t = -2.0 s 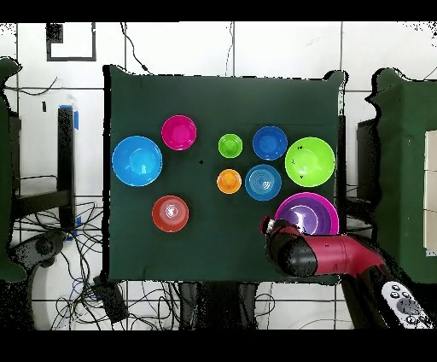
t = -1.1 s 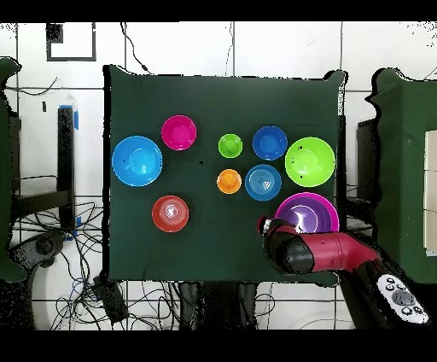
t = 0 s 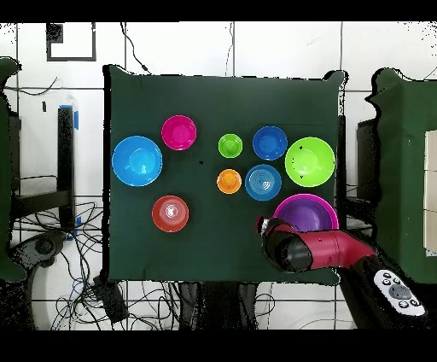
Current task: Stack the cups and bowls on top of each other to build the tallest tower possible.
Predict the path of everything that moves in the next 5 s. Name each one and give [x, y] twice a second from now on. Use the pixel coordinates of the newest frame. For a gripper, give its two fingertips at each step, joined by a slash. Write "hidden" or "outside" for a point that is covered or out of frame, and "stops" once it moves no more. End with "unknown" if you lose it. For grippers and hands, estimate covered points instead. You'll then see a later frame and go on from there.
large pink bowl: [305, 225] [304, 225] [306, 225] [306, 225] [300, 222] [289, 216] [274, 214] [260, 214] [249, 212] [251, 213] [252, 217]
purple bowl: [305, 225] [302, 225] [304, 225] [305, 225] [298, 221] [286, 215] [271, 214] [257, 213] [247, 211] [249, 211] [249, 215]
teal ribbed cup: [263, 182] [263, 182] [263, 182] [263, 182] [262, 181] [259, 177] [255, 171] [253, 168] stops
gripper: [265, 216]/[277, 219] [270, 216]/[277, 218] [276, 215]/[278, 216] [276, 215]/[277, 216] [272, 214]/[273, 214] [266, 209]/[266, 209] [255, 202]/[255, 202] [240, 199]/[240, 199] [230, 200]/[230, 200] [230, 203]/[230, 203] [227, 205]/[227, 205]

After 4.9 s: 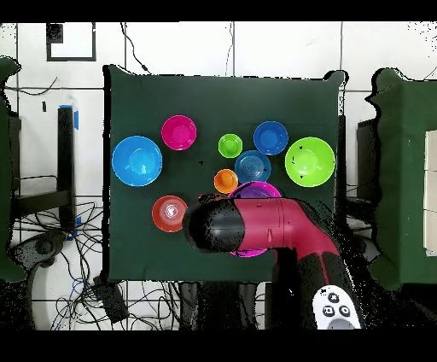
large pink bowl: [252, 219] [249, 200] [243, 170] [239, 146] [241, 127] [241, 113] [242, 106] [244, 104] [246, 101] stops
purple bowl: [249, 217] [247, 199] [241, 169] [237, 146] [239, 128] [239, 114] [240, 107] [242, 106] [244, 103] stops
gripper: [228, 206]/[228, 206] [228, 190]/[228, 190] [223, 156]/[223, 156] [214, 132]/[214, 132] [219, 113]/[219, 113] [221, 96]/[221, 96] [221, 88]/[221, 88] [225, 84]/[225, 84] [223, 86]/[223, 86] [223, 77]/[223, 77] [222, 77]/[222, 77]

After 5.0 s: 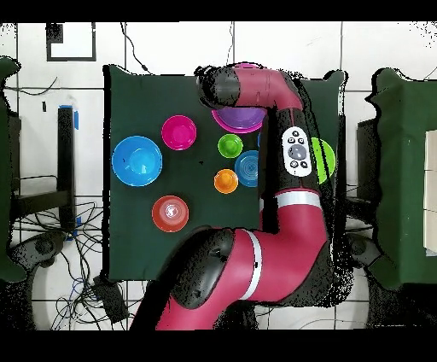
large pink bowl: [243, 98] [244, 101] [248, 105] [249, 106] [249, 107] [246, 112] [242, 117] [239, 120] [238, 125] [238, 131] [237, 134]
purple bowl: [242, 100] [243, 104] [246, 107] [249, 108] [249, 109] [245, 114] [241, 120] [239, 123] [237, 127] [237, 132] [236, 135]
small green cup: [230, 145] [231, 148] [231, 149] [231, 150] [231, 150] [230, 152] [227, 157] [217, 159] [209, 162] [207, 167] [208, 169]
gripper: [222, 77]/[222, 77] [218, 86]/[218, 86] [219, 94]/[219, 94] [217, 104]/[229, 109] [220, 115]/[232, 120] [219, 121]/[231, 126] [216, 130]/[228, 136] [214, 133]/[226, 138] [212, 138]/[224, 144] [208, 144]/[220, 149] [206, 142]/[218, 148]

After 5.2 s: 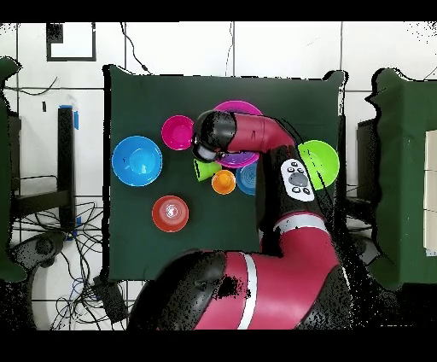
large pink bowl: [236, 135] [232, 137] [229, 139] stops
purple bowl: [235, 136] [231, 140] [228, 142] stops
small green cup: [208, 169] [207, 172] [205, 175] [204, 177] [203, 178] [203, 178] [203, 178] [203, 178] [203, 178] [203, 178] hidden
gripper: [206, 143]/[217, 148] [203, 150]/[215, 156] [202, 152]/[214, 159] [200, 156]/[212, 162] [200, 158]/[212, 165] [201, 161]/[213, 167] [204, 169]/[218, 176] [205, 166]/[219, 174] [205, 147]/[219, 153] [194, 129]/[208, 135] [175, 159]/[190, 166]

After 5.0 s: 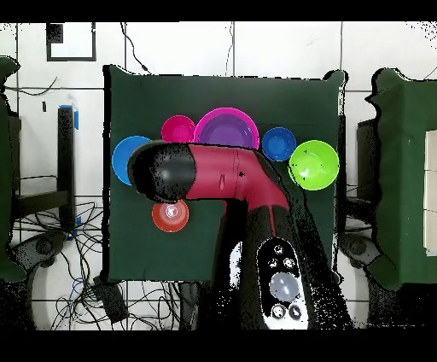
gripper: [174, 166]/[189, 173] [184, 190]/[199, 197] [203, 202]/[216, 211] [203, 206]/[216, 214] [202, 206]/[214, 214] [200, 204]/[212, 212] [194, 203]/[205, 211] [181, 199]/[191, 208] [170, 198]/[179, 207] [160, 200]/[170, 209] [162, 190]/[171, 199]

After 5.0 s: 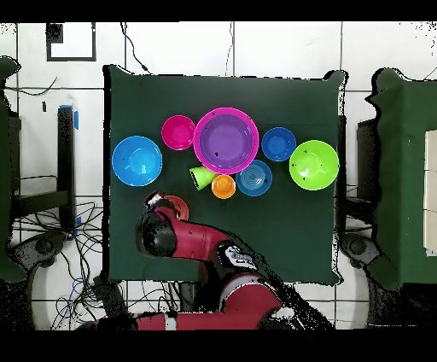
red ribbed cup: [170, 214] [171, 213] [176, 205] [174, 199] stops
gripper: [162, 192]/[171, 201] [163, 184]/[172, 192] [157, 181]/[165, 190] [148, 182]/[157, 191] [145, 182]/[154, 191] [145, 172]/[154, 181] [146, 163]/[154, 174] [150, 164]/[157, 175] [153, 171]/[160, 182] [152, 173]/[158, 184] [144, 171]/[151, 182]

